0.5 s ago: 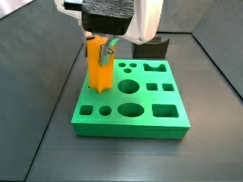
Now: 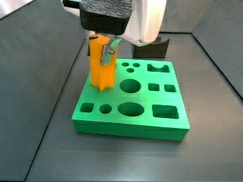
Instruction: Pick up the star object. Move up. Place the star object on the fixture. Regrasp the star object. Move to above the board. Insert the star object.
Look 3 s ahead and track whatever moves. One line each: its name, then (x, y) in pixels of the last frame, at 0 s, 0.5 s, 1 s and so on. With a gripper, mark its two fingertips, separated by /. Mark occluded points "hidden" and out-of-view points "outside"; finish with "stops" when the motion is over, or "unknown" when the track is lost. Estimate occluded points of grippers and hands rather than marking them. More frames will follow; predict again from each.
green board with holes: (132, 98) (132, 100) (131, 102) (131, 103) (130, 106) (129, 109) (129, 110)
gripper: (106, 64)/(94, 57) (107, 65)/(95, 57) (106, 65)/(96, 56) (106, 63)/(97, 54) (102, 62)/(96, 53) (102, 63)/(98, 53) (105, 62)/(100, 53)

